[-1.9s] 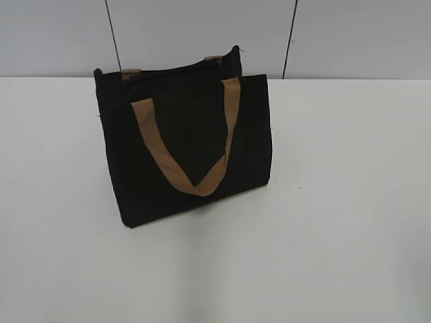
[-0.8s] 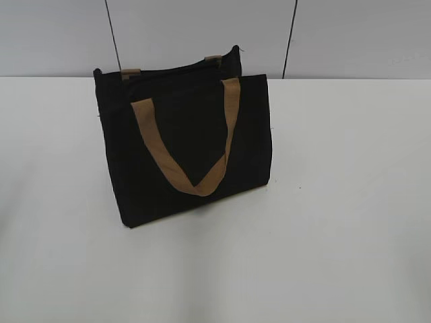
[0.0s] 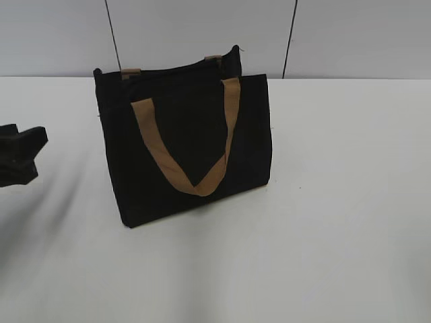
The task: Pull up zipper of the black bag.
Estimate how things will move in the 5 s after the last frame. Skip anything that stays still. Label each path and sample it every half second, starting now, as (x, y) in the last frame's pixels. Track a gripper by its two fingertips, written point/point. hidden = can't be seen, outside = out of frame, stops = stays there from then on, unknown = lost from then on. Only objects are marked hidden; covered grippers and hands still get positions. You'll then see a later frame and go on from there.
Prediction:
metal zipper pull with ring: hidden hidden hidden hidden hidden (80, 64) (110, 67) (112, 59) (114, 55) (118, 50) (122, 44)
robot's left gripper: (20, 129)/(44, 131) (95, 150)/(114, 158) (118, 149)/(135, 158) (126, 158)/(129, 160) (120, 155)/(121, 155) (74, 79)/(75, 80) (61, 23)/(62, 24) outside (75, 1)/(76, 1) outside/(77, 0) outside

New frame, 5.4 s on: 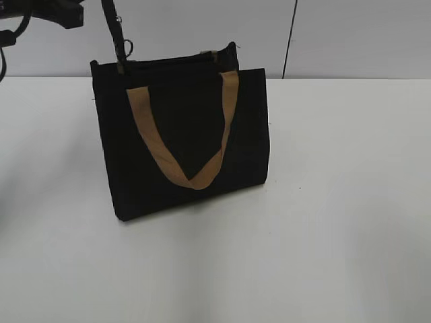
metal zipper pull with ring: (125, 39) (124, 46) stops
robot's right gripper: outside (384, 87)/(401, 64) (260, 24)/(273, 2) (172, 10)/outside (147, 45)/(158, 26) (135, 65)/(145, 45) (132, 71)/(142, 50) (122, 71)/(131, 55) (120, 71)/(126, 58) (120, 64)/(126, 51) (119, 66)/(125, 53)

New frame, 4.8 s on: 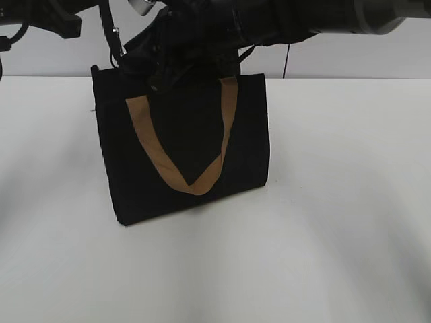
black tote bag with tan handles: (181, 135) (181, 135) (181, 135) (181, 131) (185, 126) (183, 124) (182, 122) (182, 120) (175, 124) (172, 128) (172, 128)
metal zipper pull with ring: (123, 48) (123, 48) (123, 49) (137, 45) (148, 47) (174, 53) (201, 55) (229, 49) (224, 58) (218, 69) (218, 69)
robot's left gripper: outside outside outside outside outside outside outside outside outside outside/(21, 18) outside/(14, 77)
robot's right gripper: (120, 64)/(126, 51) (120, 66)/(125, 54) (123, 60)/(123, 60) (151, 59)/(151, 59) (166, 59)/(166, 59) (192, 66)/(192, 66) (219, 63)/(219, 63) (255, 45)/(255, 45) (230, 39)/(240, 36) (226, 40)/(245, 33) (250, 29)/(271, 20)

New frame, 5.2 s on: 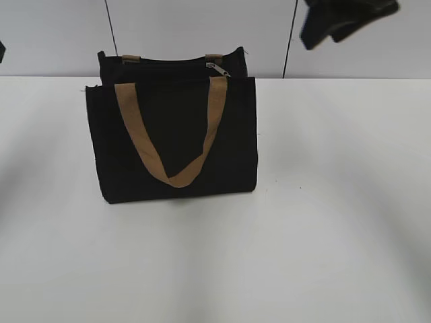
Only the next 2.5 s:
robot's left gripper: outside/(6, 93) outside outside stops
robot's right gripper: (305, 42)/(331, 36) (428, 80)/outside outside outside stops

